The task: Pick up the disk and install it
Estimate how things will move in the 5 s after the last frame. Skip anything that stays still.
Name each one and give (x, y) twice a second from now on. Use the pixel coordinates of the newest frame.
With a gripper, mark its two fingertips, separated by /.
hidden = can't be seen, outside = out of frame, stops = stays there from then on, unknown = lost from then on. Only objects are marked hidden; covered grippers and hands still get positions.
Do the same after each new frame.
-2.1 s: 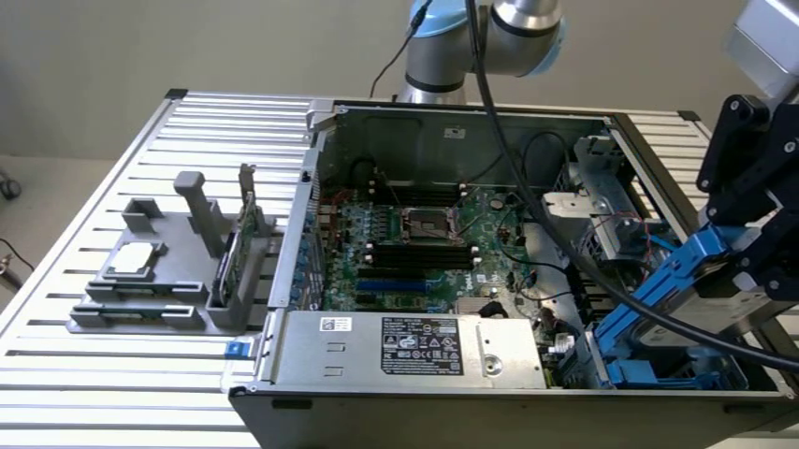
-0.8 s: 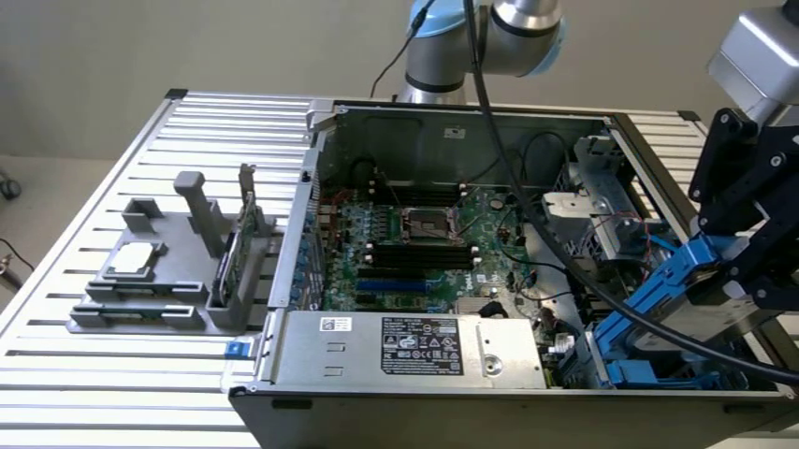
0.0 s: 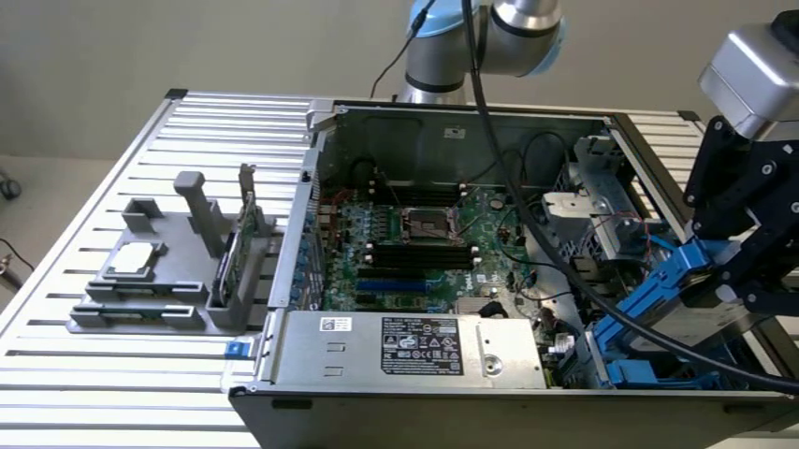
hard disk in blue caddy: (672, 317) (669, 318) (666, 323) (660, 332) (655, 339) (650, 345) (645, 352) (640, 357) stops
gripper: (678, 282)/(693, 312) (673, 282)/(687, 311) (672, 283)/(685, 312) (671, 282)/(685, 313) (669, 278)/(687, 317) (667, 281)/(685, 320) (667, 291)/(682, 323) (675, 311)/(677, 315) (677, 318)/(677, 319) (675, 323)/(676, 324) (672, 328)/(672, 328)

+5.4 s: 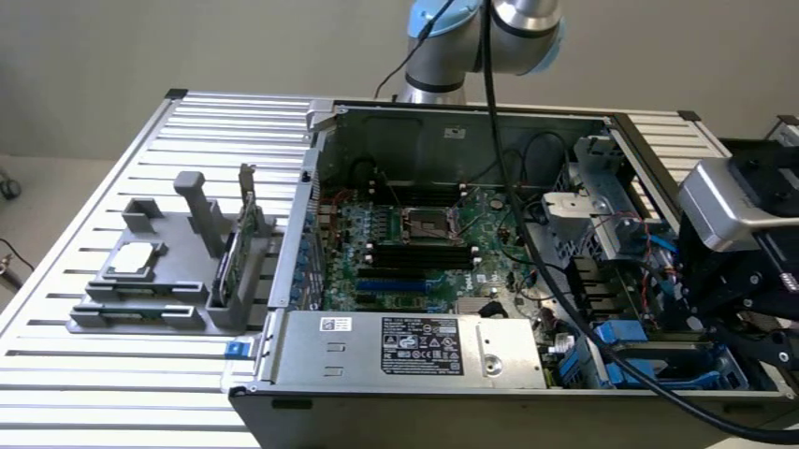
gripper: (669, 331)/(670, 332) (665, 335)/(665, 336) (658, 337)/(659, 338) (653, 341)/(654, 342) (651, 343)/(652, 343) (650, 344)/(650, 345) (661, 335)/(661, 335) stops

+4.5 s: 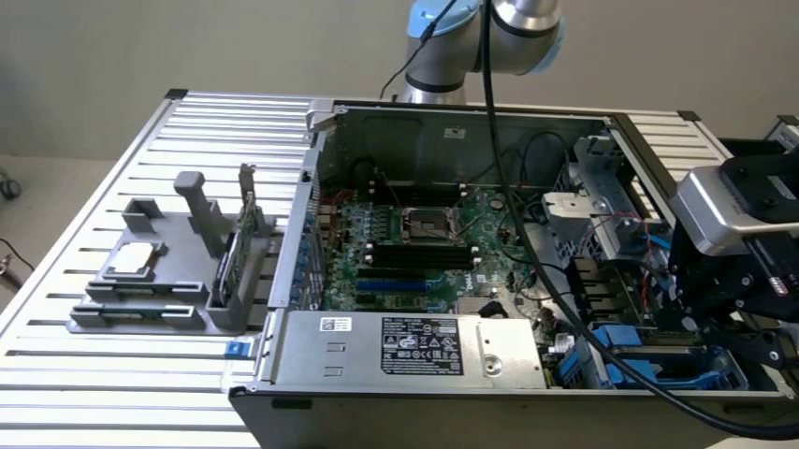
gripper: (665, 331)/(665, 331) (665, 331)/(665, 331) (665, 331)/(665, 331) (665, 330)/(666, 331) (668, 330)/(668, 331) (670, 330)/(670, 330) (673, 329)/(673, 330) (675, 329)/(675, 329) (678, 328)/(678, 329) stops

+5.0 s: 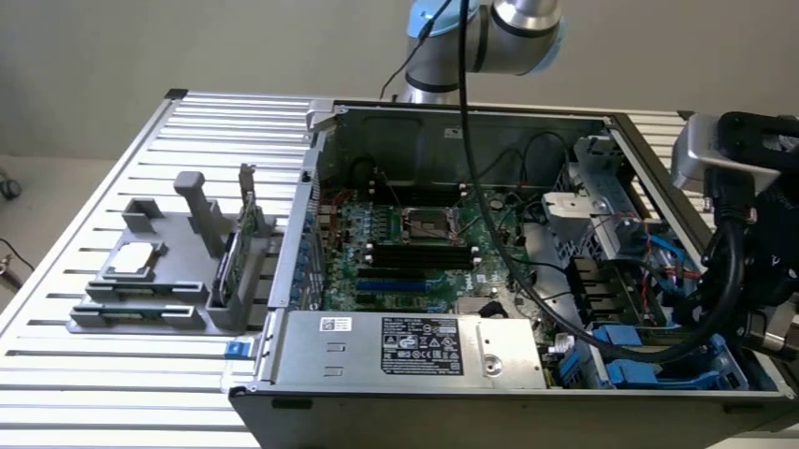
gripper: (683, 328)/(683, 329) (686, 328)/(686, 329) (688, 328)/(688, 329) (691, 329)/(691, 329) (694, 329)/(693, 330) (696, 330)/(696, 330) (698, 331)/(698, 331) stops

